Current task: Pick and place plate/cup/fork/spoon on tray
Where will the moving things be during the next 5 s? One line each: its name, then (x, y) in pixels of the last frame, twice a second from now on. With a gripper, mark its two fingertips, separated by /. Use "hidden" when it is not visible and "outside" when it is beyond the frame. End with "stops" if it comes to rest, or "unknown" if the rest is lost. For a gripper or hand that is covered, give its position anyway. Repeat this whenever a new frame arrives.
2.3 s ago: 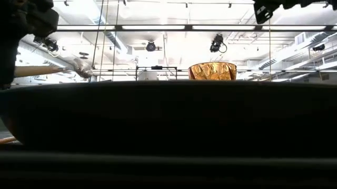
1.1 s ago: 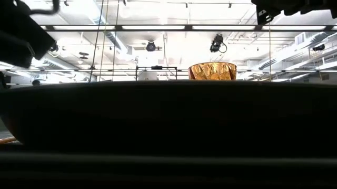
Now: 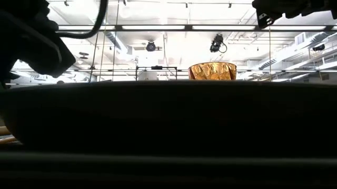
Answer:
left gripper: (0, 131)/(8, 125) (29, 115)/(46, 111) (95, 119)/(100, 114) (96, 119)/(100, 117) (89, 111)/(95, 109) (75, 99)/(84, 98) (59, 113)/(73, 111) (47, 129)/(64, 125) (50, 136)/(63, 132) (54, 136)/(59, 134) (46, 132)/(52, 130)

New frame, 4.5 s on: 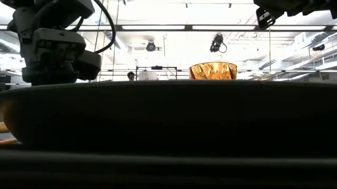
fork with wooden handle: (22, 139) (22, 139) (22, 139) (22, 139) (22, 139) (22, 139) (22, 139) (22, 139) (22, 137) (21, 135) (18, 131)
left gripper: (54, 136)/(59, 134) (46, 132)/(52, 130) (9, 131)/(16, 129) (2, 132)/(16, 129) (36, 128)/(51, 125) (72, 125)/(87, 122) (74, 133)/(89, 130) (76, 137)/(86, 134) (76, 137)/(83, 134) (74, 135)/(80, 133) (68, 132)/(74, 130)

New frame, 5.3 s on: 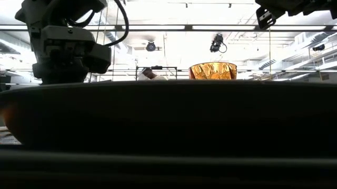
left gripper: (62, 129)/(67, 127) (54, 127)/(59, 125) (52, 128)/(57, 126) (66, 115)/(72, 113) (81, 102)/(87, 101) (86, 105)/(92, 104) (78, 127)/(82, 125) (80, 117)/(85, 116) (93, 100)/(97, 99) (119, 88)/(123, 87) (132, 65)/(136, 62)
right gripper: (255, 2)/(256, 0) (255, 2)/(256, 0) (255, 2)/(256, 0) (255, 2)/(256, 0) (255, 2)/(256, 0) (255, 2)/(256, 0) (255, 1)/(256, 0) (258, 0)/(259, 0) (267, 12)/(268, 10) (275, 21)/(275, 17) (278, 26)/(278, 22)

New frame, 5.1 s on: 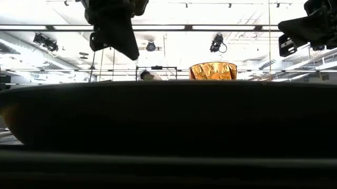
left gripper: (134, 60)/(138, 57) (161, 22)/(164, 17) (152, 10)/(154, 7) (141, 3)/(143, 2) (121, 17)/(122, 13) (105, 34)/(106, 30) (98, 44)/(98, 39) (93, 50)/(93, 47) (94, 52)/(94, 48) (94, 52)/(94, 48) (93, 55)/(93, 51)
right gripper: (279, 28)/(279, 24) (273, 45)/(273, 40) (263, 51)/(263, 47) (255, 56)/(256, 52) stops

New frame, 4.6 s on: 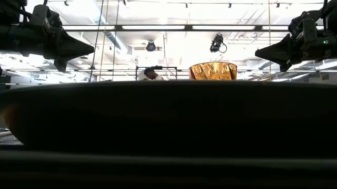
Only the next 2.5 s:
left gripper: (94, 51)/(94, 48) (92, 56)/(92, 52) (91, 60)/(91, 57) (91, 62)/(91, 59) stops

